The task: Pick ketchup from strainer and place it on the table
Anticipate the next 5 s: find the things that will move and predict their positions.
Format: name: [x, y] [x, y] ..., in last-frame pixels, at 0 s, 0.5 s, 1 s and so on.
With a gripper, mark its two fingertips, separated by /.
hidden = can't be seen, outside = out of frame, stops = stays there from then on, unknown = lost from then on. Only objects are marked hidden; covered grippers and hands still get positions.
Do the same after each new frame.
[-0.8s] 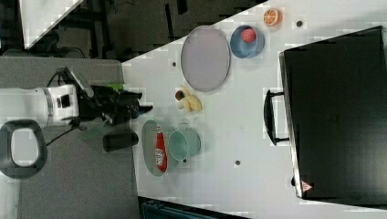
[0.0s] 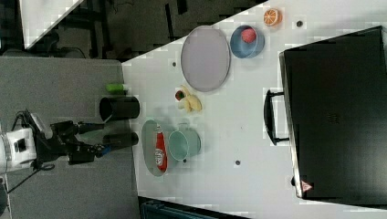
red ketchup bottle: [160, 151] [160, 151] [160, 151] [160, 151] [160, 151] [161, 151] [158, 154] [142, 155] [118, 149] [121, 139] [149, 123]
black robot gripper: [110, 149]/[104, 126] [103, 147]/[99, 139] [124, 151]/[120, 146] [146, 155]/[141, 152] [164, 158]/[159, 157] [165, 155]/[161, 154] [164, 159]/[160, 158] [148, 163]/[143, 161] [124, 158]/[120, 156] [128, 148]/[122, 144] [156, 134]/[149, 127]

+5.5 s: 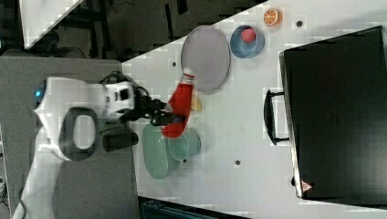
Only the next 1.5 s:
red ketchup bottle: [178, 107] [209, 114] [228, 119] [236, 121]
black robot gripper: [185, 119]/[176, 109] [211, 127]/[203, 117] [228, 131]/[219, 124] [235, 132]/[226, 128]

